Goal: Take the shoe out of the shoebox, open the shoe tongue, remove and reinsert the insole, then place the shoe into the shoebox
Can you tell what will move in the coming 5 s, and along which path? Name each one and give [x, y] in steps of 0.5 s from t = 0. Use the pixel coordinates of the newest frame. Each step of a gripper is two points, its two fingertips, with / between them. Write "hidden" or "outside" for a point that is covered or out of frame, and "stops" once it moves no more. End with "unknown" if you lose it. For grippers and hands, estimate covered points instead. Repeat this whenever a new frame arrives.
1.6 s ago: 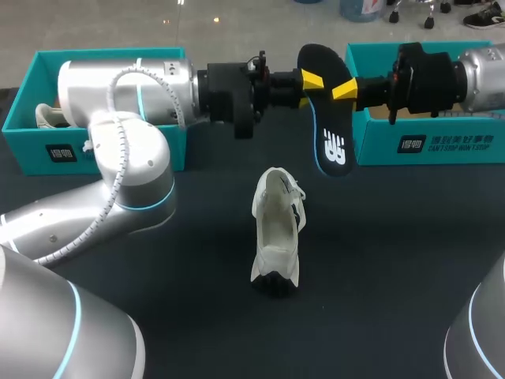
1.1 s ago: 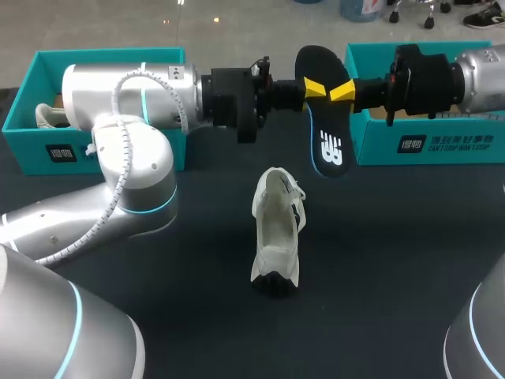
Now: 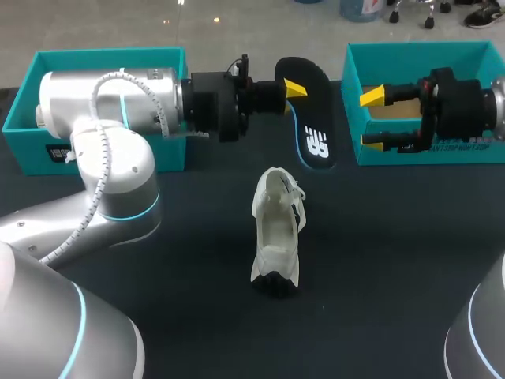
black and blue insole: [309, 111] [309, 111] [309, 111] [309, 111] [309, 111] [309, 111] [308, 113] [300, 114] [288, 114] [286, 122] [283, 159]
robot's left gripper: [304, 94]/[304, 97] [304, 94]/[304, 97] [304, 94]/[304, 97] [304, 94]/[304, 97] [304, 94]/[304, 97] [304, 94]/[304, 97] [305, 93]/[305, 96] [299, 108]/[299, 111] [291, 107]/[291, 110] [287, 127]/[287, 130] [280, 167]/[279, 171]
robot's right gripper: [360, 105]/[361, 138] [360, 108]/[364, 140] [392, 128]/[403, 160] [423, 149]/[442, 178] [433, 160]/[456, 189] [444, 175]/[468, 200] [445, 180]/[469, 205] stops

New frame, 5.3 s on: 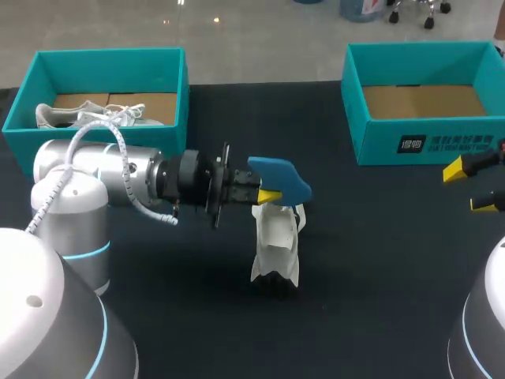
black and blue insole: [281, 182] [287, 203] [291, 205] [294, 197] [296, 200] [298, 203] [299, 205] [295, 205] [292, 207] [285, 210] [280, 214]
robot's left gripper: [281, 190]/[280, 193] [287, 210]/[287, 213] [290, 211]/[290, 214] [293, 203]/[293, 206] [297, 206]/[297, 209] [300, 208]/[300, 211] [300, 208]/[300, 212] [293, 210]/[293, 213] [293, 209]/[293, 212] [282, 215]/[282, 218] [280, 219]/[280, 222]

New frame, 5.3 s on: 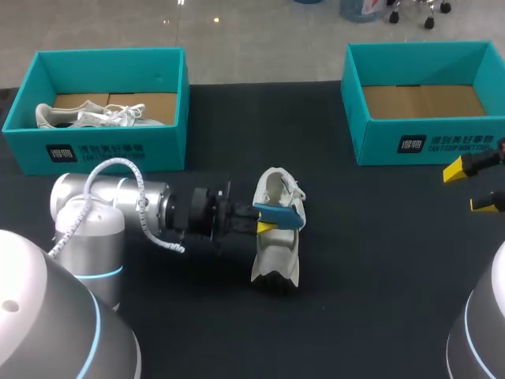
black and blue insole: [279, 217] [280, 220] [281, 223] [282, 227] [280, 231] [278, 234] [279, 232] [279, 229] [279, 229] [279, 226] [279, 224]
robot's left gripper: [277, 222]/[277, 225] [278, 222]/[277, 225] [281, 225]/[281, 228] [281, 226]/[281, 229] [281, 215]/[279, 238] [274, 222]/[272, 240] [270, 228]/[270, 231] [269, 226]/[269, 228] [272, 223]/[271, 234] [275, 229]/[274, 232] [278, 227]/[278, 232]

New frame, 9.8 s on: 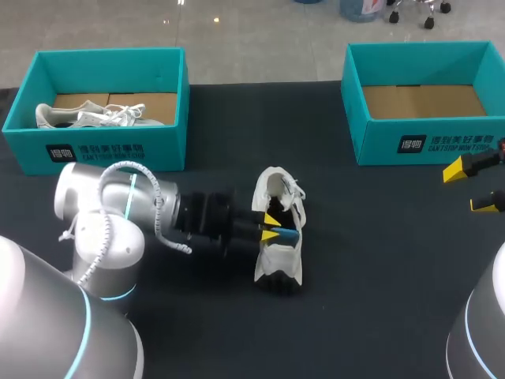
robot's left gripper: [278, 229]/[278, 234] [272, 215]/[270, 233] [272, 224]/[272, 224] [271, 219]/[271, 220] [264, 221]/[263, 222] [256, 223]/[255, 223] [258, 221]/[257, 221] [267, 227]/[266, 227] [270, 240]/[270, 240] [275, 247]/[275, 247] [273, 240]/[272, 240]

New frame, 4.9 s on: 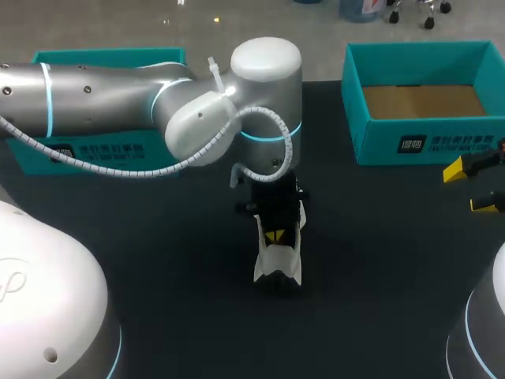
robot's left gripper: [275, 238]/[274, 238] [274, 246]/[273, 247] [279, 246]/[278, 246] [277, 261]/[277, 261] [277, 248]/[276, 248] [279, 249]/[278, 249] [274, 234]/[273, 234] [272, 228]/[272, 228] [278, 220]/[277, 220] [284, 216]/[259, 215] [293, 220]/[252, 215]

